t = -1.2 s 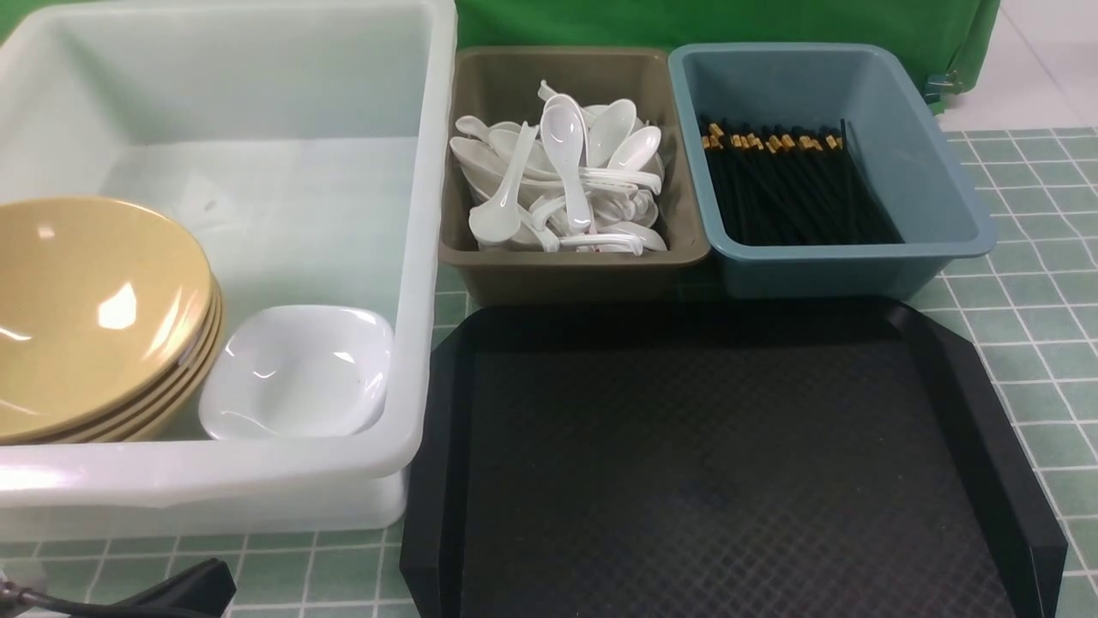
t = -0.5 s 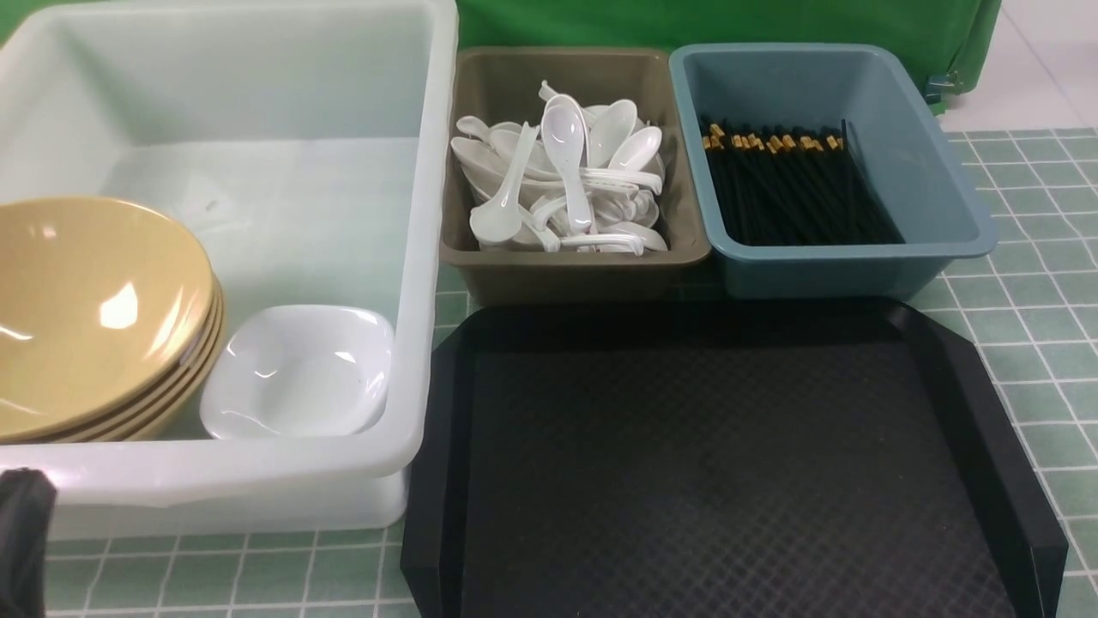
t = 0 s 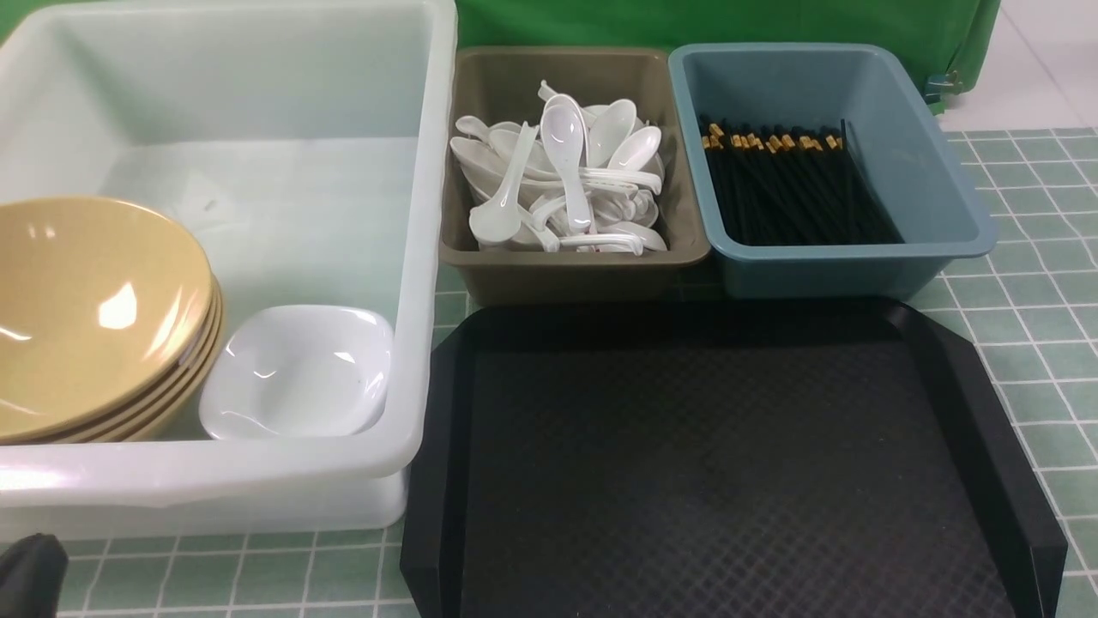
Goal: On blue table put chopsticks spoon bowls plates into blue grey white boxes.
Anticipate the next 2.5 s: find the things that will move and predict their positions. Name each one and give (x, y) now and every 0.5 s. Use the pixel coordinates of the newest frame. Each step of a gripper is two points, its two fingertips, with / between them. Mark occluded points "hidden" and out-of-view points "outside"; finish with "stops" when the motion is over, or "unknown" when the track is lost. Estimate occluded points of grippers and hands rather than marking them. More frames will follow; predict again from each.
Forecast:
robot's left gripper: (41, 555)/(42, 555) (79, 556)/(79, 556) stops

